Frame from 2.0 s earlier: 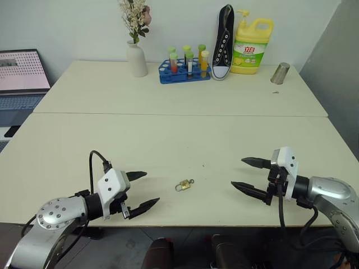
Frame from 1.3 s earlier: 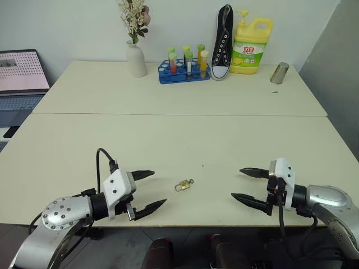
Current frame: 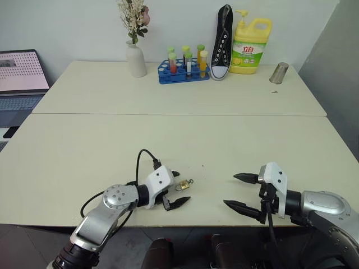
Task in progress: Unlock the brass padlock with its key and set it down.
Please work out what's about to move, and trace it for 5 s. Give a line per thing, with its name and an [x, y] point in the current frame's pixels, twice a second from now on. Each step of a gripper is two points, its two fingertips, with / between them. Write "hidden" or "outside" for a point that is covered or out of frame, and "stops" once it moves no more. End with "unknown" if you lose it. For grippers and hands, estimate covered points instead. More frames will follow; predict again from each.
brass padlock: [183, 186] [183, 186] [192, 176] [193, 168] [194, 161] [194, 163] [194, 162] [194, 161] [194, 162] stops
small metal key: [191, 182] [191, 182] [200, 173] [202, 167] [204, 161] [203, 163] [203, 162] [203, 161] [203, 162] stops
left gripper: [180, 174]/[191, 197] [184, 178]/[190, 191] [195, 171]/[198, 179] [197, 163]/[199, 171] [199, 155]/[199, 164] [198, 156]/[197, 166] [198, 156]/[197, 165] [198, 155]/[197, 164] [199, 156]/[197, 166] [200, 158]/[198, 168] [200, 159]/[199, 169]
right gripper: [233, 176]/[223, 201] [233, 176]/[223, 201] [233, 171]/[222, 196] [222, 161]/[212, 184] [212, 151]/[203, 172] [207, 155]/[200, 169] [202, 161]/[201, 163] [201, 160]/[201, 161] [201, 159]/[197, 166] [200, 157]/[194, 171] [198, 159]/[191, 173]

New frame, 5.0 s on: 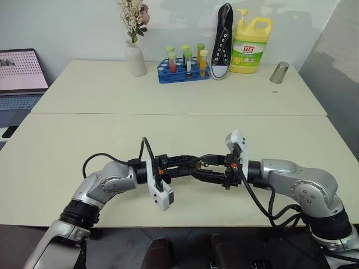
brass padlock: [195, 165] [195, 165] [193, 165] [208, 157] [206, 163] stops
left gripper: [200, 159]/[199, 169] [200, 160]/[198, 171] [194, 154]/[194, 175] [172, 124]/[190, 149] [194, 142]/[197, 150] [197, 157]/[198, 159] [199, 160]/[200, 162] [201, 163]/[202, 165] [203, 165]/[204, 167] [202, 160]/[204, 161] [196, 159]/[198, 168]
right gripper: [198, 159]/[191, 173] [197, 163]/[194, 169] [196, 163]/[194, 168] [211, 156]/[209, 161] [209, 161]/[207, 166] [209, 161]/[207, 168] stops

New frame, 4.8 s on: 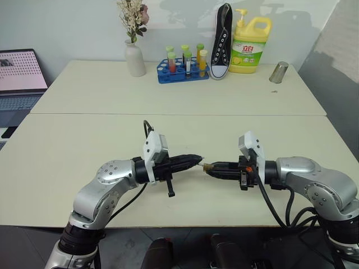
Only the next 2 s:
brass padlock: [205, 166] [205, 162] [203, 167] [201, 179] [202, 180]
left gripper: [201, 157]/[203, 159] [189, 163]/[192, 181] [181, 168]/[185, 197] [180, 172]/[184, 202] [180, 172]/[183, 203]
right gripper: [208, 165]/[206, 171] [207, 161]/[205, 167] [206, 166]/[203, 171] [204, 178]/[201, 183] [206, 180]/[199, 188]

